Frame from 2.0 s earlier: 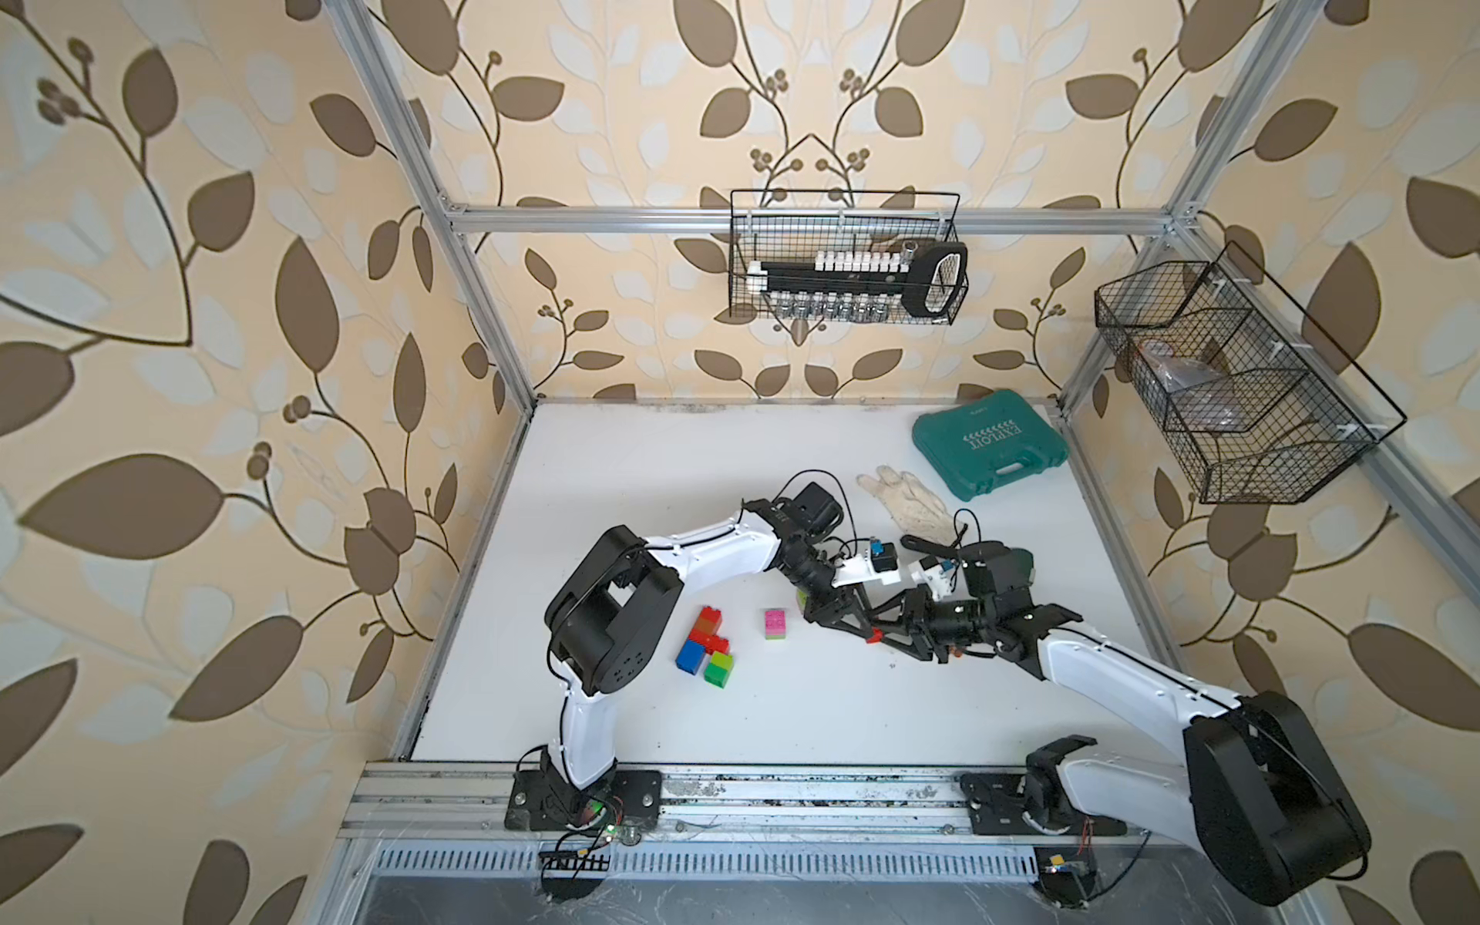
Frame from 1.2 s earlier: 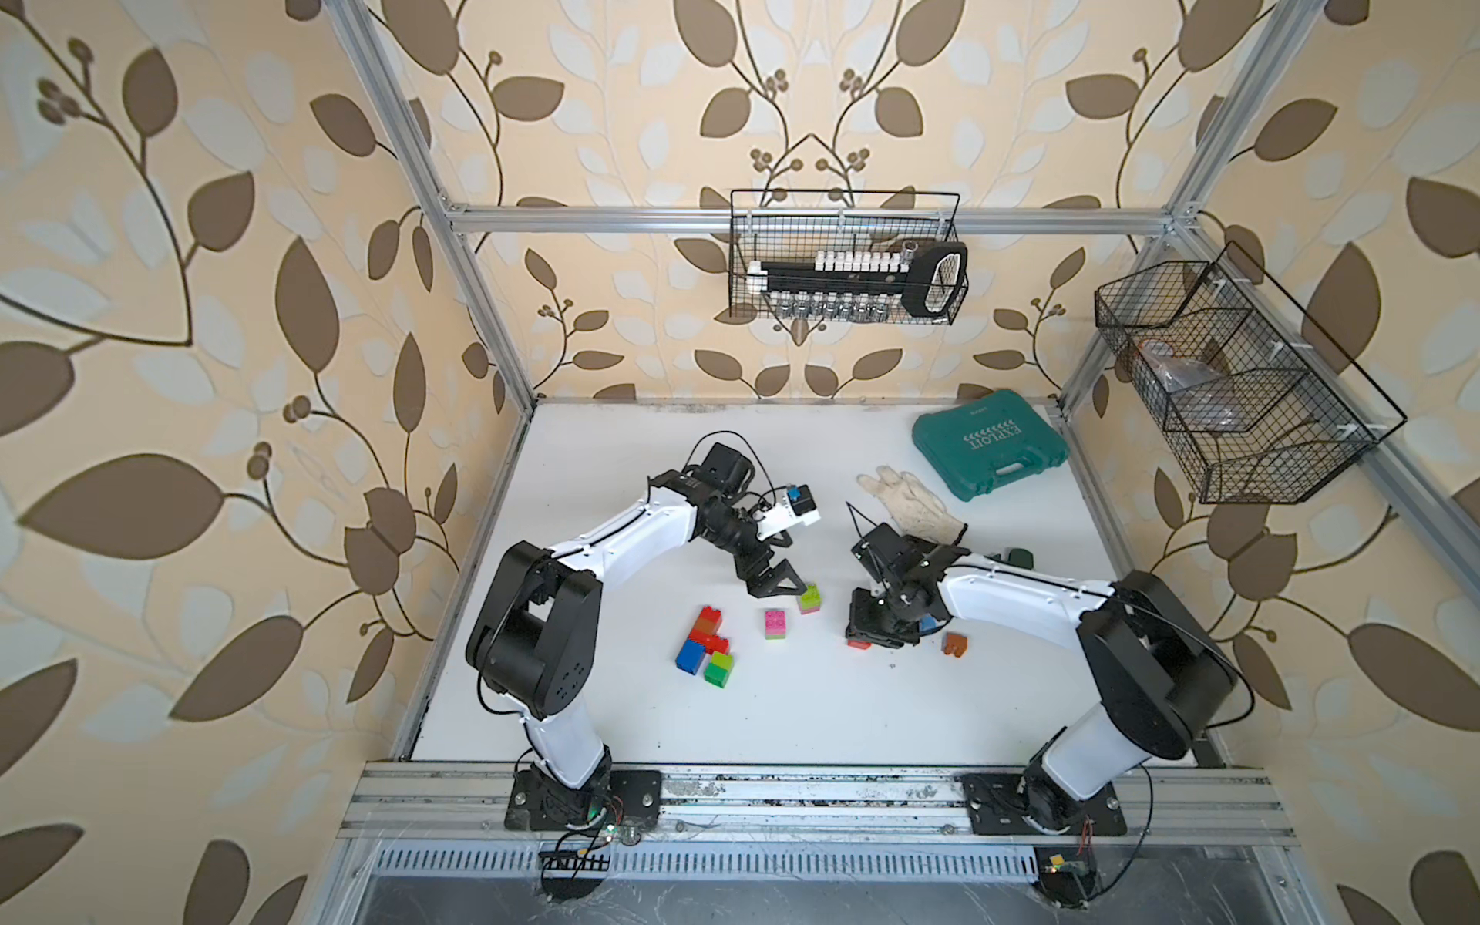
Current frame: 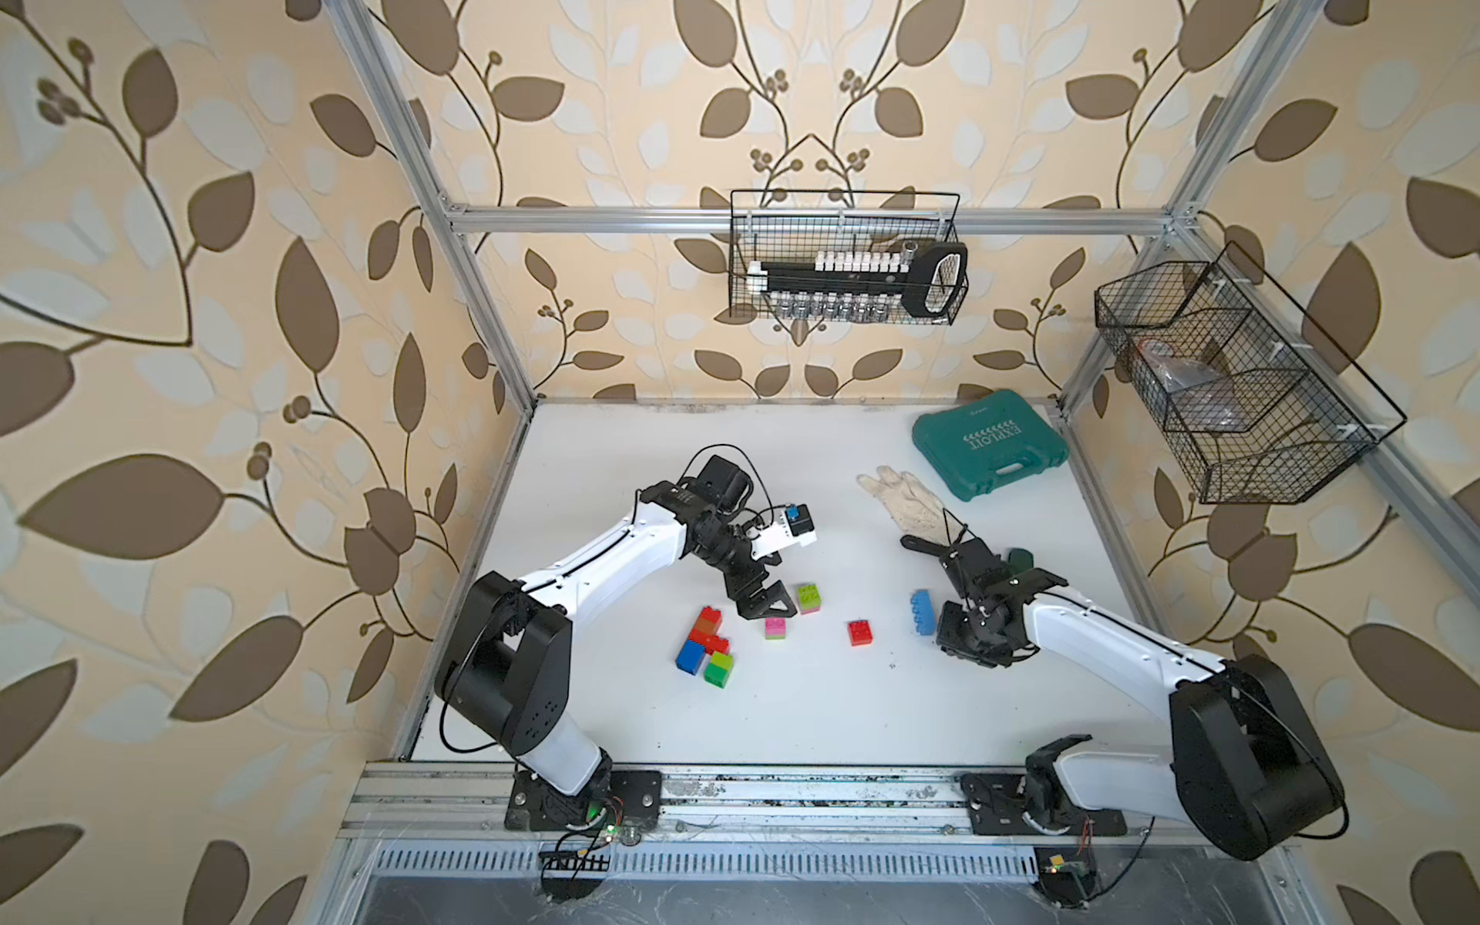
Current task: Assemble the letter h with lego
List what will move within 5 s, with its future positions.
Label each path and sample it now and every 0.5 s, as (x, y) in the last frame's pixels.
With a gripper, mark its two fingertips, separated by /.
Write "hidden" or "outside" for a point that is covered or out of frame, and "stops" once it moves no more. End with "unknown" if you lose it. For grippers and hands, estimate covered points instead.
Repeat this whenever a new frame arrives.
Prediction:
orange lego brick: hidden (897, 691) (881, 664) (881, 664) (881, 658) (864, 636) (862, 632) (864, 633) (865, 634) hidden (863, 631)
robot's left gripper: (778, 563)/(793, 612) (778, 569)/(790, 620) (774, 566)/(786, 616) (762, 557)/(778, 605) (664, 531)/(703, 558) (602, 529)/(652, 539) (592, 518)/(643, 524) stops
robot's right gripper: (947, 645)/(967, 652) (898, 689)/(916, 688) (870, 660)/(893, 658) (871, 649)/(902, 648) (876, 656)/(891, 655) (853, 621)/(868, 619) (851, 624)/(865, 622) (854, 626)/(867, 624) (856, 629)/(870, 627) (850, 644)/(876, 643) (895, 593)/(935, 600)

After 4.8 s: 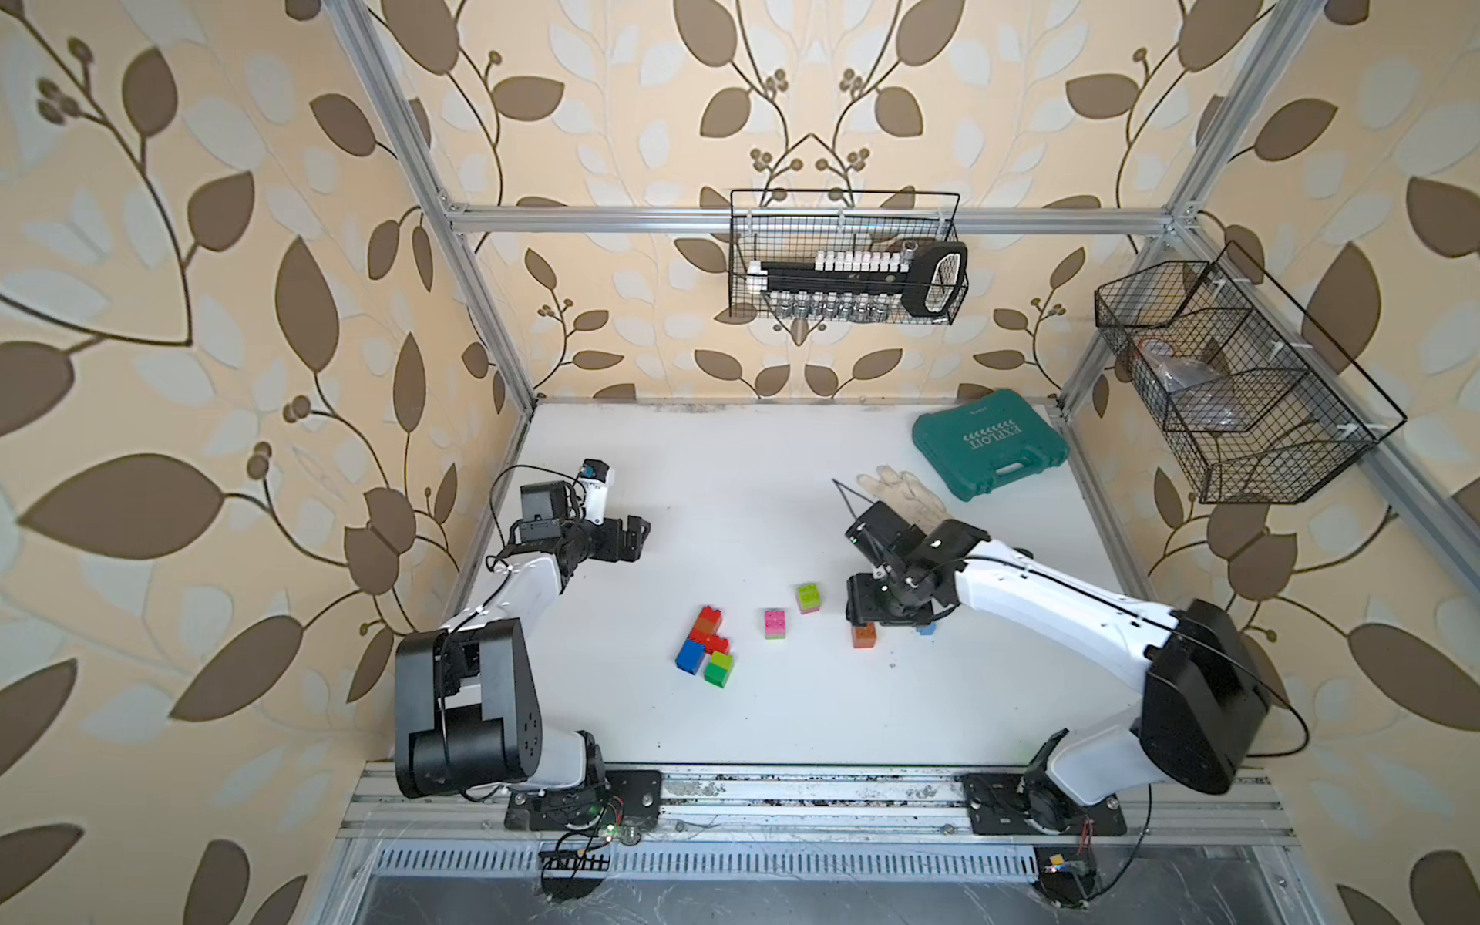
long light blue lego brick: (923, 613) (907, 610) (892, 607) (874, 587) (854, 556) (834, 524) (806, 515) (787, 511) (804, 541) (821, 631) (822, 655)
robot's left gripper: (596, 519)/(646, 526) (601, 520)/(650, 529) (677, 482)/(703, 526) (718, 521)/(734, 567) (710, 519)/(740, 547) (752, 513)/(768, 519) (786, 525)/(787, 526) (788, 529)/(787, 531) (789, 535)/(792, 540) (804, 632)/(808, 650) (799, 629)/(802, 670)
robot's right gripper: (852, 615)/(892, 615) (915, 619)/(936, 622) (877, 595)/(892, 596) (878, 604)/(913, 608) (872, 597)/(887, 599) (844, 509)/(852, 512) (784, 512)/(789, 511) (782, 501)/(786, 499) (802, 514)/(821, 512) (891, 579)/(926, 593) (894, 612)/(933, 623)

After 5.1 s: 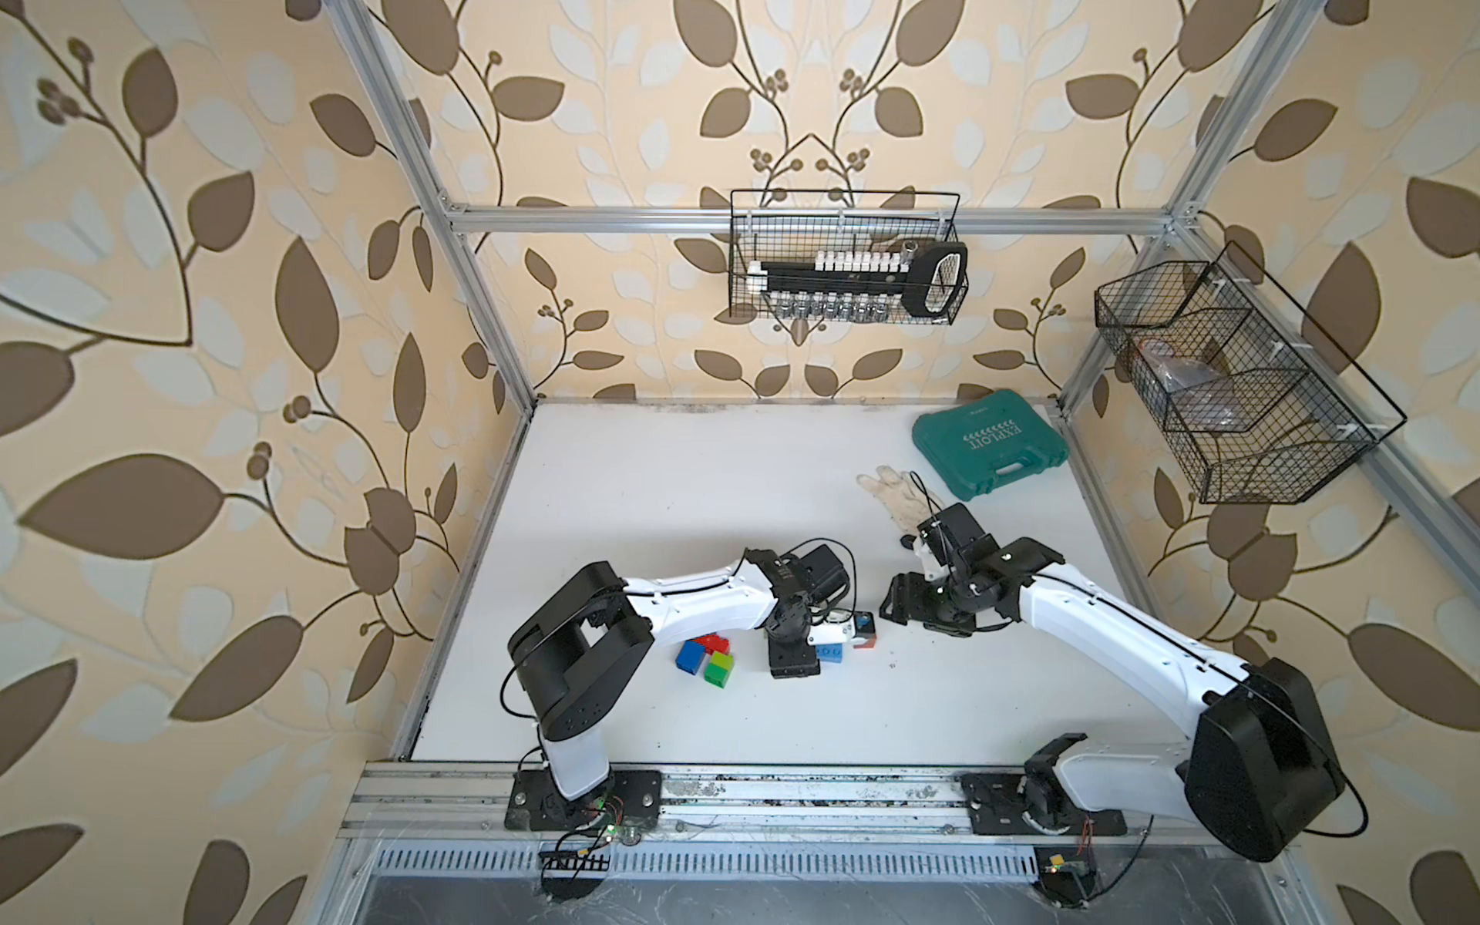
lime-topped pink lego block: hidden (807, 597) (807, 597) (812, 598) hidden (812, 636) (810, 637) (808, 638) hidden hidden hidden
robot's left gripper: (798, 628)/(801, 672) (691, 509)/(724, 545) (609, 531)/(659, 546) (592, 527)/(643, 538) stops
robot's right gripper: (884, 614)/(923, 623) (809, 588)/(849, 585) (799, 604)/(821, 600) (804, 598)/(818, 597) (803, 617)/(818, 619) (813, 636)/(828, 638) (810, 636)/(825, 638) stops

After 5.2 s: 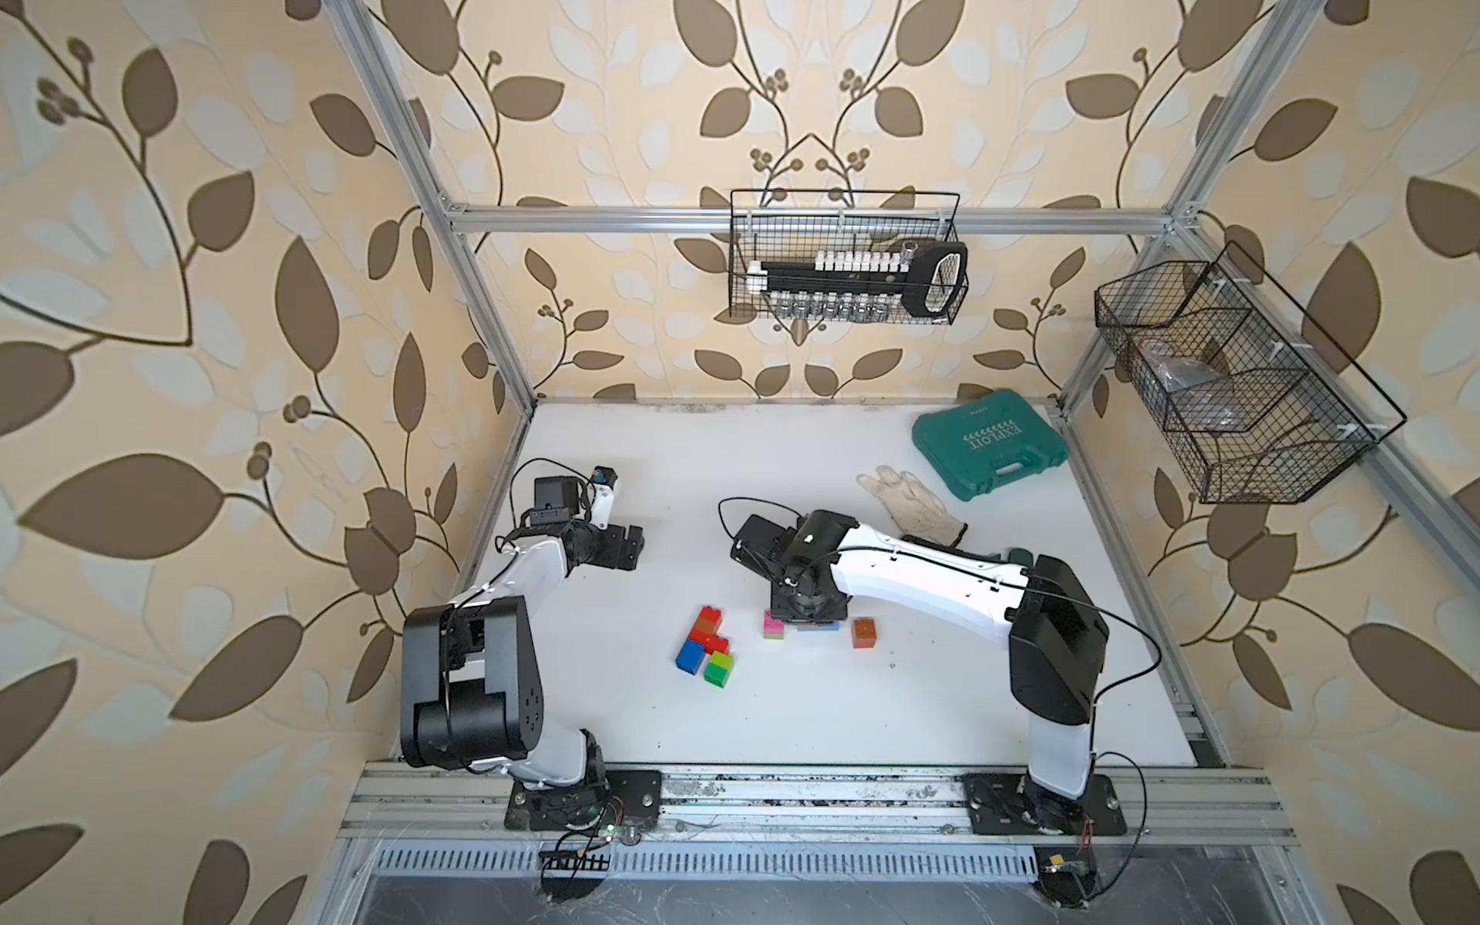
long light blue lego brick: (816, 617) (789, 601) (784, 613) (784, 614) (784, 617) (783, 617) (798, 612) (838, 608) (849, 608) (844, 627) (844, 629)
lime-topped pink lego block: hidden hidden (775, 604) (775, 605) (775, 608) hidden (784, 604) hidden hidden (835, 615) (835, 617)
pink-topped lime lego block: (775, 622) (775, 622) (775, 622) (775, 622) (774, 622) (773, 624) (787, 619) (826, 615) (837, 615) (832, 636) (832, 636)
robot's right gripper: (799, 613)/(815, 614) (773, 594)/(788, 595) (767, 602)/(782, 604) (768, 604)/(783, 605) (768, 608)/(783, 610) (766, 611)/(780, 612) (780, 598)/(795, 599) (847, 592)/(862, 593) (836, 601)/(851, 602) (829, 616)/(844, 616) (828, 620)/(844, 620)

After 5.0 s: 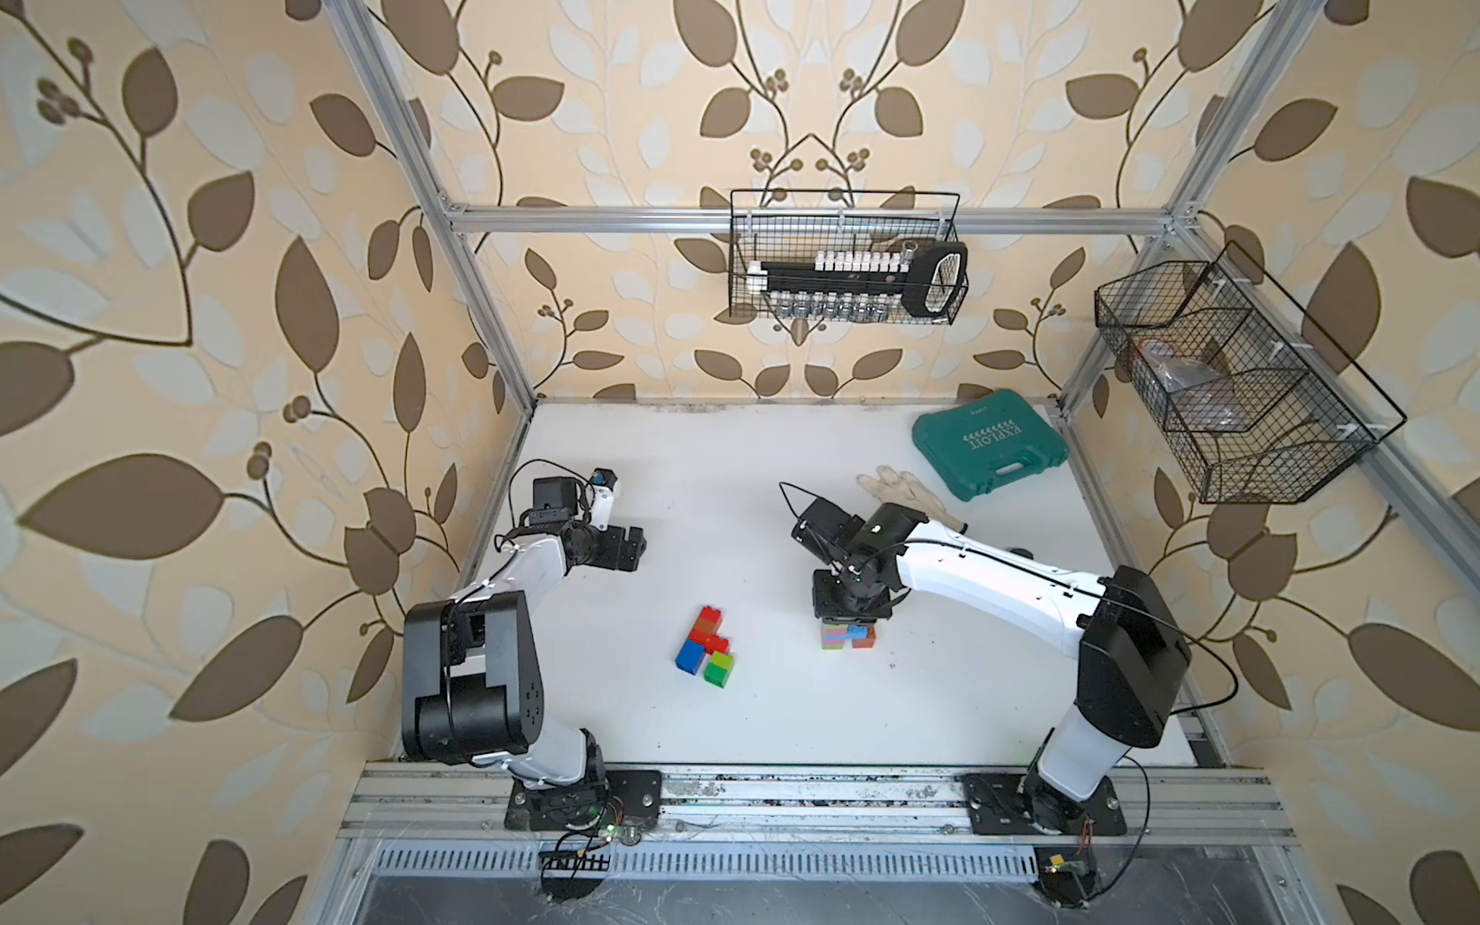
robot's left gripper: (592, 537)/(643, 546) (592, 537)/(643, 546) (592, 538)/(643, 547) (592, 538)/(643, 546) (679, 516)/(713, 550) (812, 589)/(818, 643) (834, 621)/(840, 654) (845, 627)/(850, 645) (836, 617)/(846, 637) (811, 575)/(826, 596) (705, 533)/(738, 561)
robot's right gripper: (828, 620)/(844, 620) (838, 615)/(866, 617) (875, 619)/(885, 620) (859, 621)/(870, 622) (886, 591)/(913, 599) (938, 588)/(979, 606) (941, 590)/(984, 609) (945, 593)/(989, 611) (942, 592)/(987, 609) (951, 559)/(1014, 574) (944, 556)/(1005, 552)

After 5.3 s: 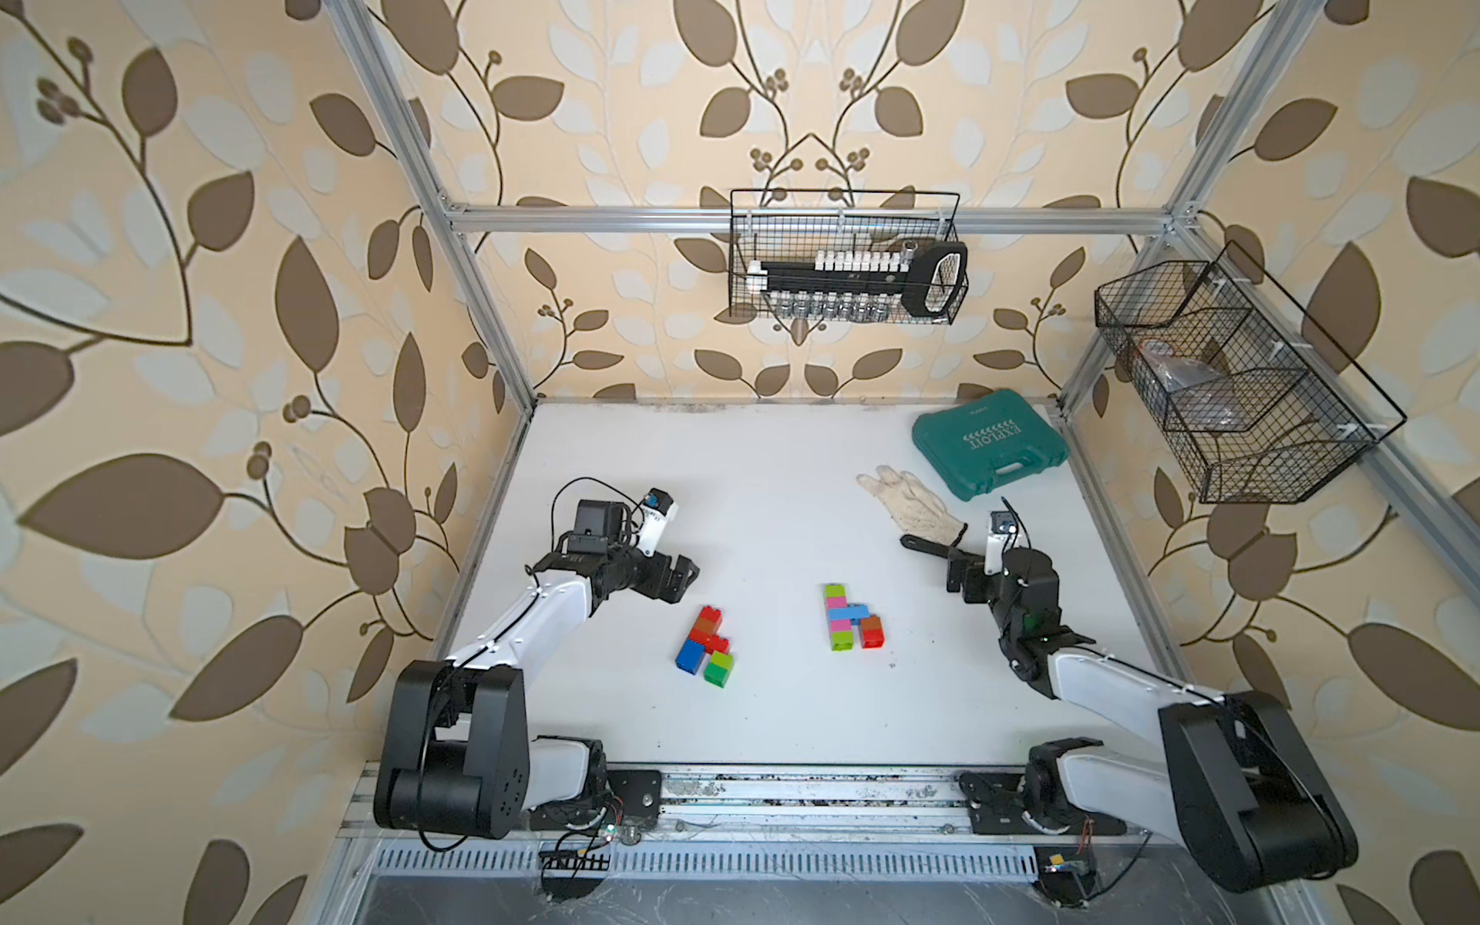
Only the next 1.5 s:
robot's left gripper: (650, 552)/(696, 572) (626, 547)/(677, 555) (615, 538)/(667, 541) (614, 538)/(666, 540)

